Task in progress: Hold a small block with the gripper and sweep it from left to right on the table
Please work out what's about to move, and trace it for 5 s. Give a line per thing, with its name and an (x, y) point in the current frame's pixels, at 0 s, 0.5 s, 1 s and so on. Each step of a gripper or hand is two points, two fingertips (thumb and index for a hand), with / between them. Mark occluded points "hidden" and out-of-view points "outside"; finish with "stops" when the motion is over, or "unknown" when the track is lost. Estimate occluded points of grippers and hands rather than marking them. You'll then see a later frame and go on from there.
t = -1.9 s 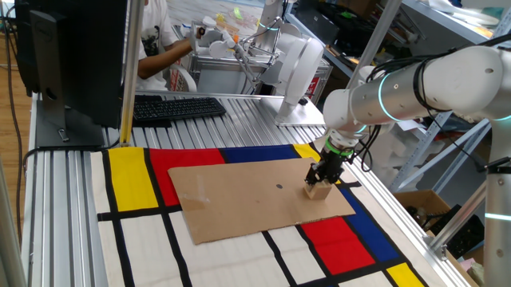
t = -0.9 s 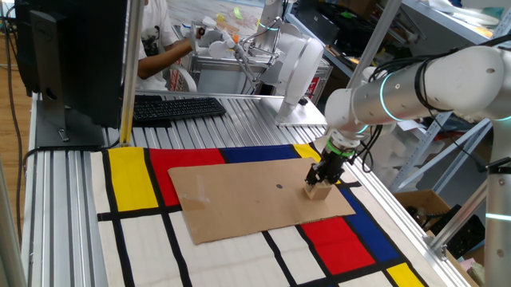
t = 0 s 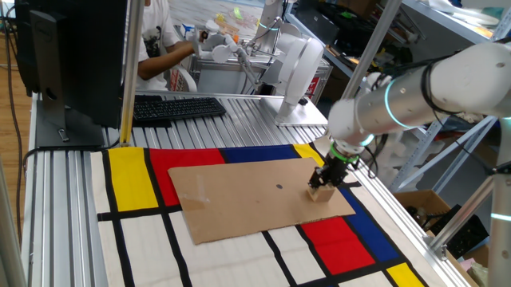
gripper: (314, 193)/(327, 192) (316, 194)/(329, 192) (316, 194)/(330, 193) (316, 194)/(330, 193) (317, 194)/(331, 193) (318, 194)/(331, 192) (318, 194)/(332, 192) (318, 194)/(332, 192) (318, 194)/(332, 192) (316, 193)/(335, 191) (315, 192)/(338, 190)

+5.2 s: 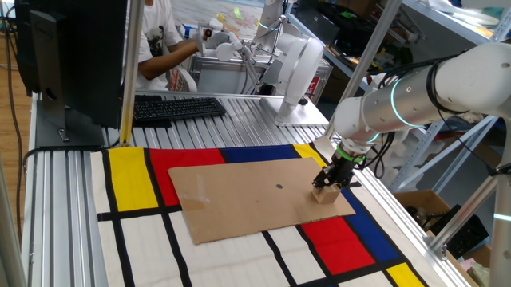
human hand: (208, 34)/(211, 31) (208, 34)/(211, 32) (208, 34)/(211, 32) (208, 34)/(211, 32) (208, 34)/(211, 32) (208, 34)/(211, 32) (211, 34)/(213, 32) (216, 33)/(218, 31) stops

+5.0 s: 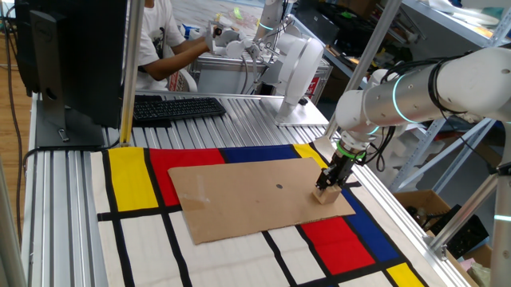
small wooden block: (327, 193) (327, 194) (327, 194) (326, 195) (325, 195) (324, 195) (323, 195) (321, 195) (319, 195) stops
human hand: (218, 33)/(220, 30) (218, 33)/(220, 30) (217, 33)/(220, 31) (216, 33)/(219, 31) (215, 33)/(218, 31) (214, 33)/(216, 31) (212, 33)/(215, 31) (211, 33)/(213, 31) (209, 33)/(212, 31) stops
gripper: (319, 195)/(331, 192) (319, 195)/(331, 192) (319, 195)/(331, 193) (319, 196)/(331, 194) (318, 197)/(330, 195) (316, 197)/(329, 195) (315, 197)/(328, 195) (313, 197)/(326, 195) (311, 197)/(324, 195) stops

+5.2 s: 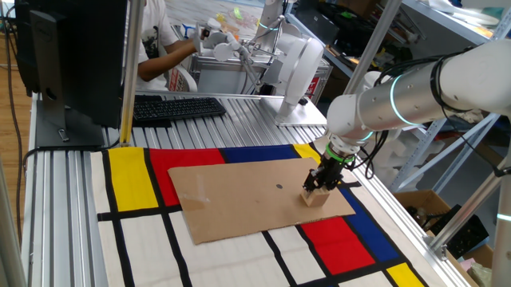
small wooden block: (315, 195) (313, 195) (311, 196) (309, 196) (308, 196) (307, 196) (305, 196) (303, 195) stops
human hand: (205, 33)/(208, 31) (204, 33)/(206, 31) (202, 34)/(205, 32) (201, 34)/(203, 32) (199, 34)/(201, 32) (197, 34)/(200, 32) (196, 33)/(199, 31) stops
gripper: (307, 197)/(320, 195) (305, 197)/(319, 196) (303, 197)/(317, 196) (302, 197)/(315, 196) (300, 197)/(313, 196) (298, 196)/(312, 196) (296, 196)/(310, 196) (294, 196)/(309, 195) stops

